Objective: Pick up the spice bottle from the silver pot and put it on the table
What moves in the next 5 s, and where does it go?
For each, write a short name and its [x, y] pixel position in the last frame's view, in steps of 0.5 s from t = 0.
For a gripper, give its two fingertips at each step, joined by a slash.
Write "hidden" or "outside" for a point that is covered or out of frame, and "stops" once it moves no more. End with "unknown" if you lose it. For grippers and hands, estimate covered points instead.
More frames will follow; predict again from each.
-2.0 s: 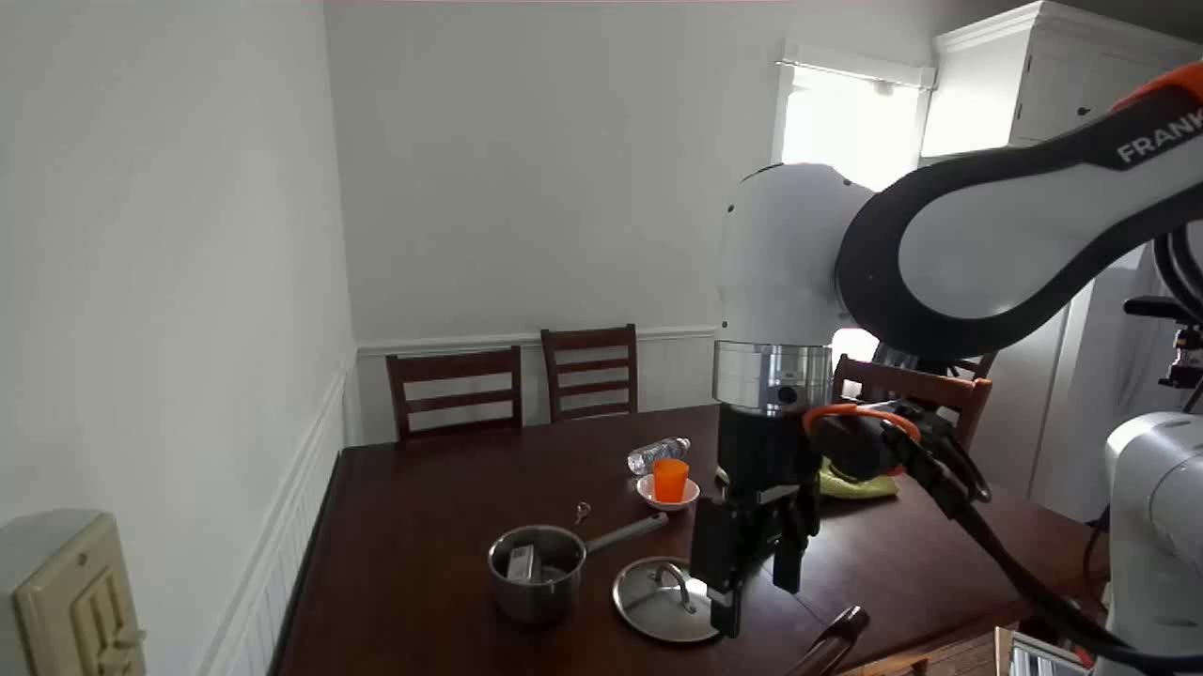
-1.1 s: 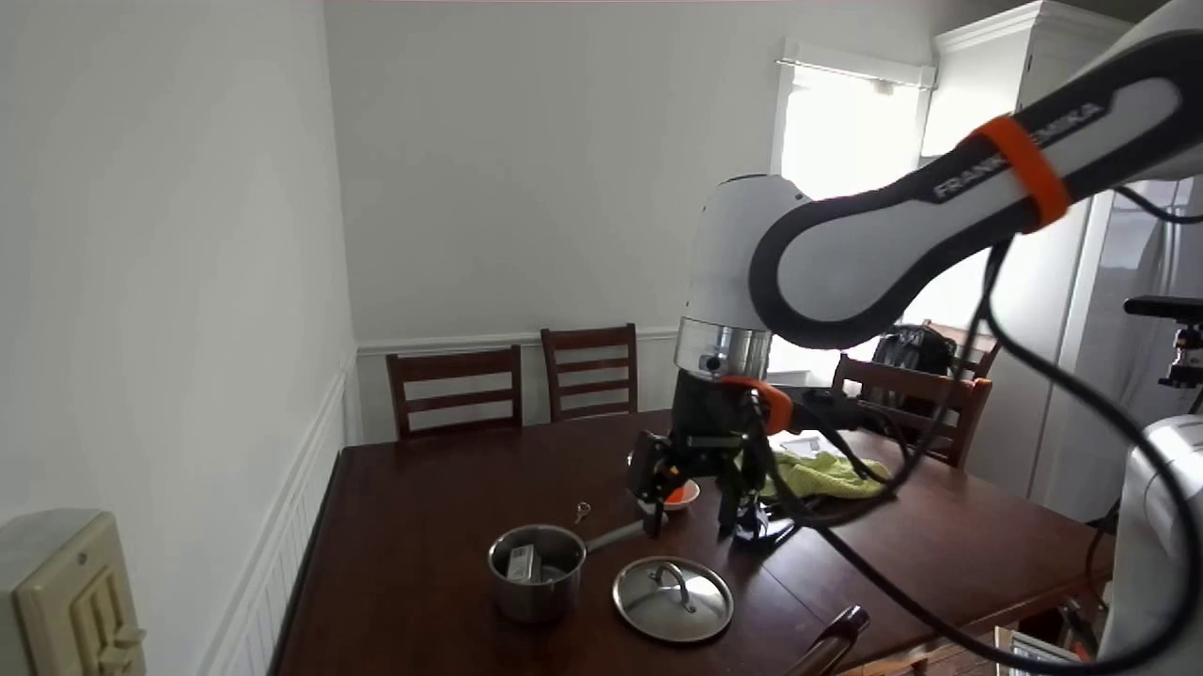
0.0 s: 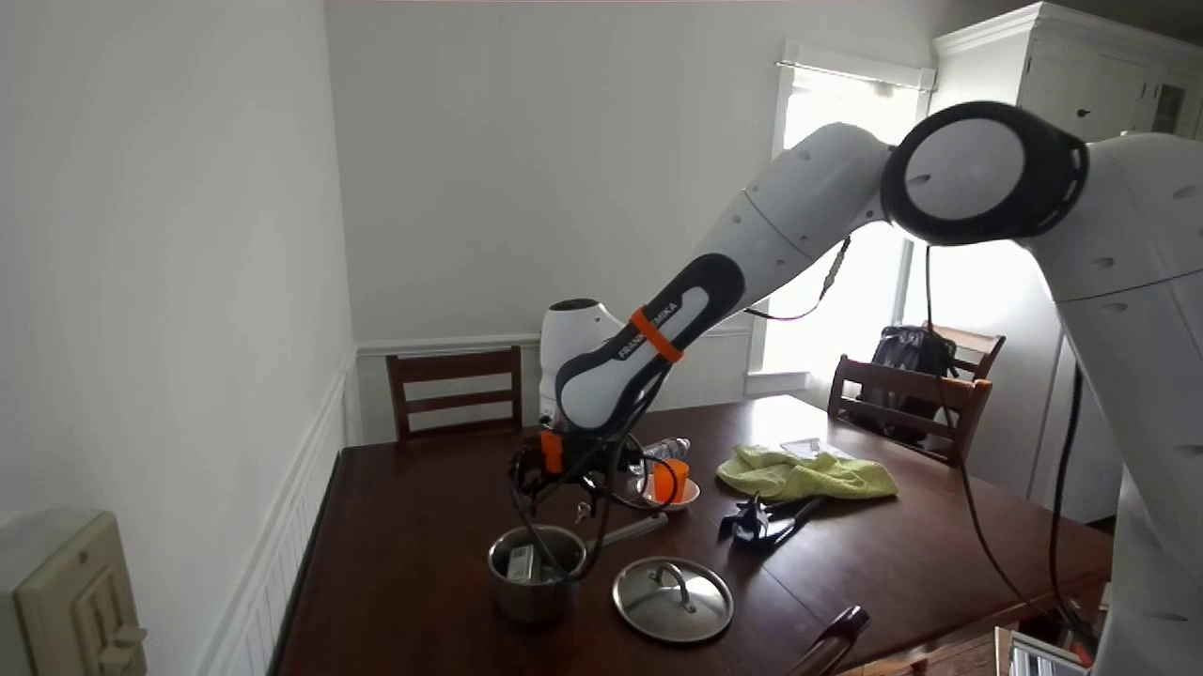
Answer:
gripper: [591, 511]/[538, 509] [541, 551]/[491, 550] [530, 542]/[479, 538] [535, 547]/[481, 542] [557, 534]/[502, 529] [571, 545]/[520, 539] [568, 549]/[522, 544] [560, 556]/[509, 548] [548, 569]/[502, 563] [530, 575]/[502, 572] [531, 574]/[502, 570]

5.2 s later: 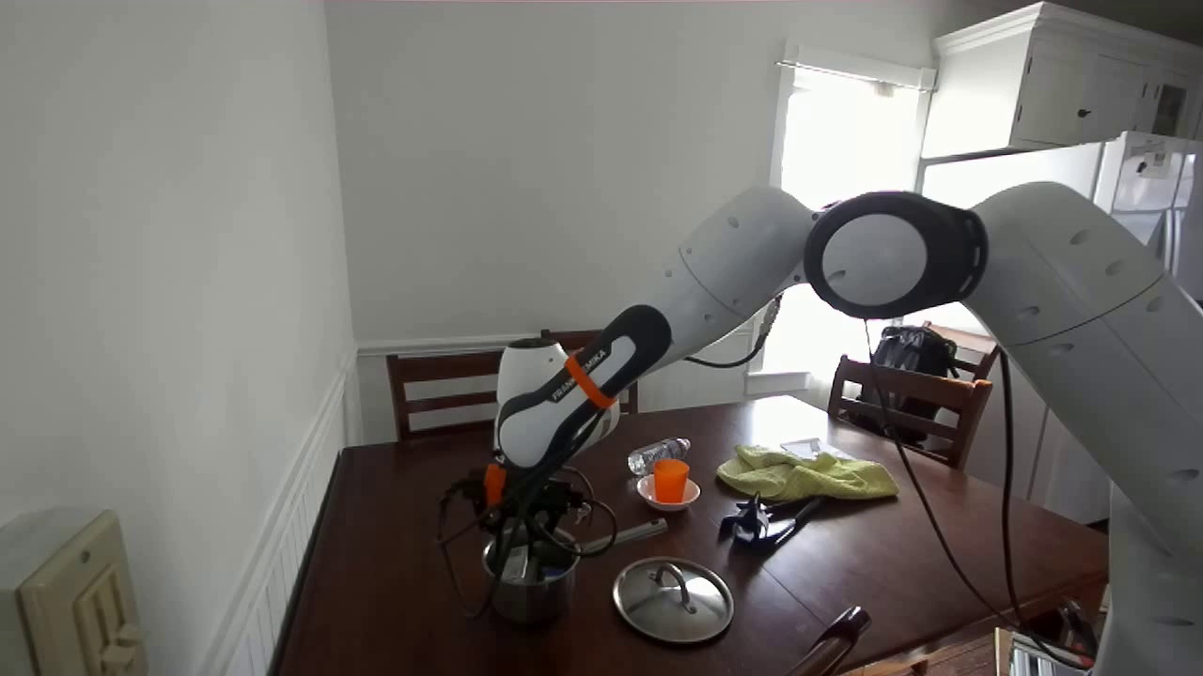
gripper: [529, 555]/[500, 551] [562, 493]/[523, 486] [593, 514]/[537, 507] [583, 535]/[529, 526] [554, 546]/[505, 533] [545, 563]/[494, 548] [549, 570]/[499, 555] [546, 578]/[499, 564] [534, 589]/[499, 578] [522, 585]/[501, 579] [515, 564]/[515, 564]

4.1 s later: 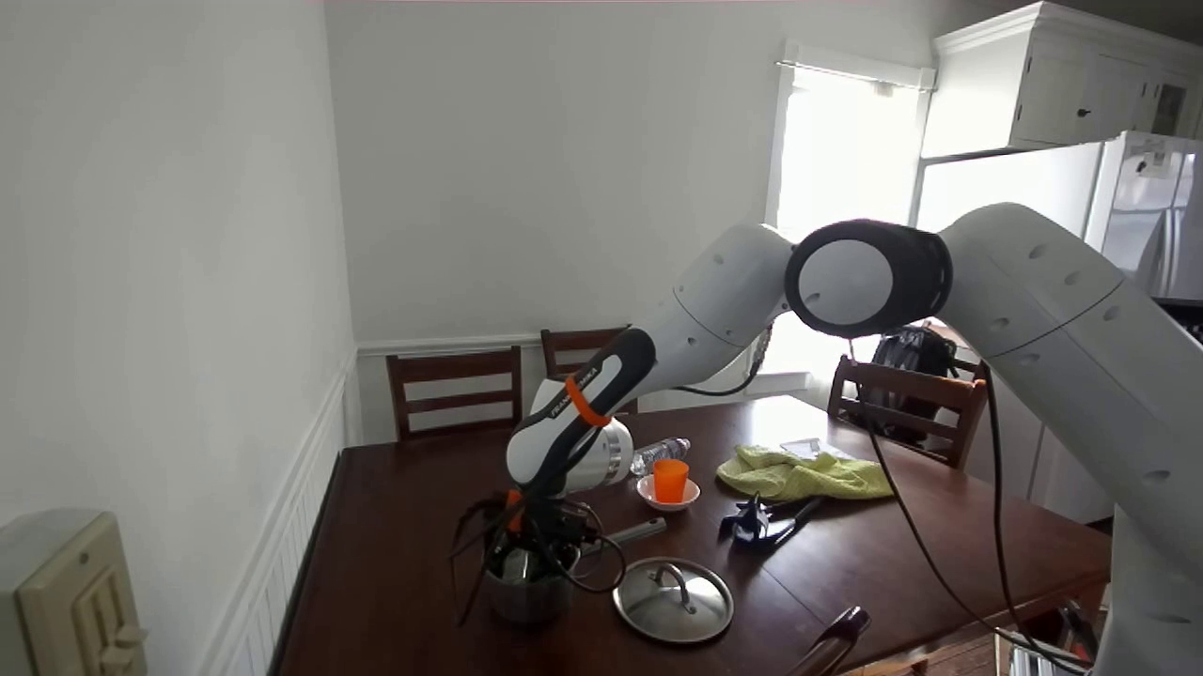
gripper: [531, 589]/[499, 579] [517, 583]/[505, 579] [517, 557]/[517, 557] [530, 564]/[506, 558] [546, 574]/[496, 562] [544, 582]/[504, 573] [539, 586]/[510, 580] [538, 544]/[509, 537] [567, 536]/[519, 531] [570, 546]/[517, 542] [559, 567]/[507, 561]

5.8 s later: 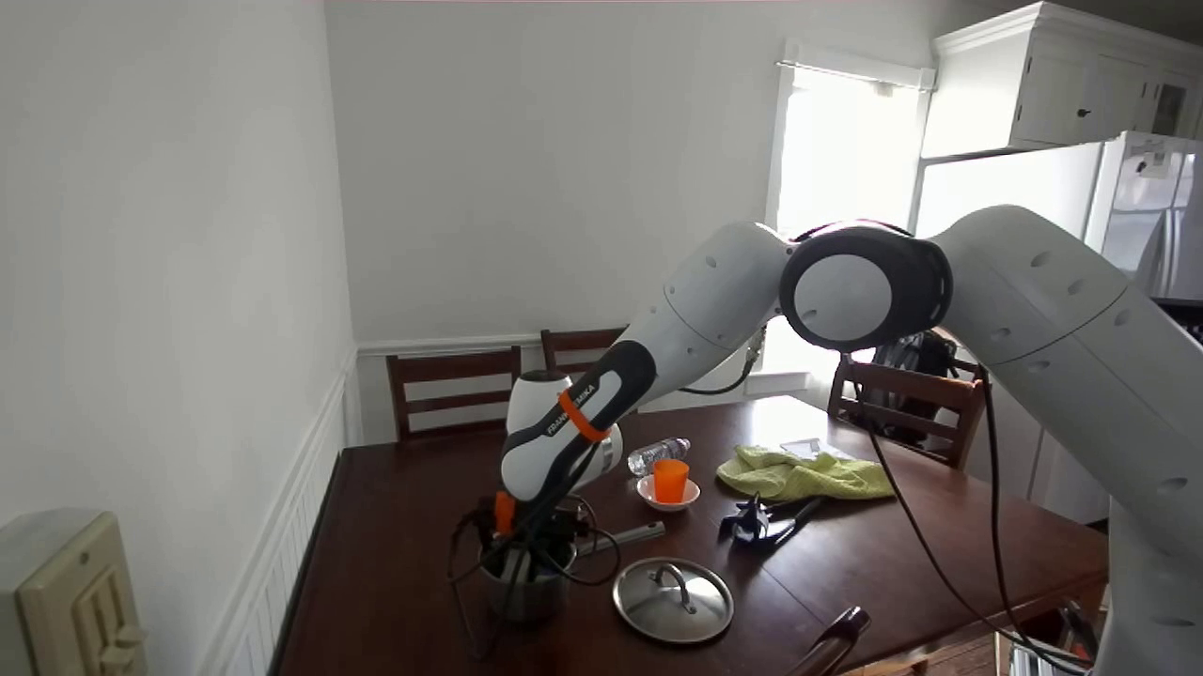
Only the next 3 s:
spice bottle: [517, 571] [519, 555] [522, 532] [584, 491] [647, 496] [654, 517] [650, 530]
gripper: [529, 576]/[502, 572] [529, 569]/[502, 565] [536, 533]/[509, 529] [599, 486]/[577, 477] [662, 499]/[644, 488] [665, 527]/[649, 515] [657, 537]/[636, 519]

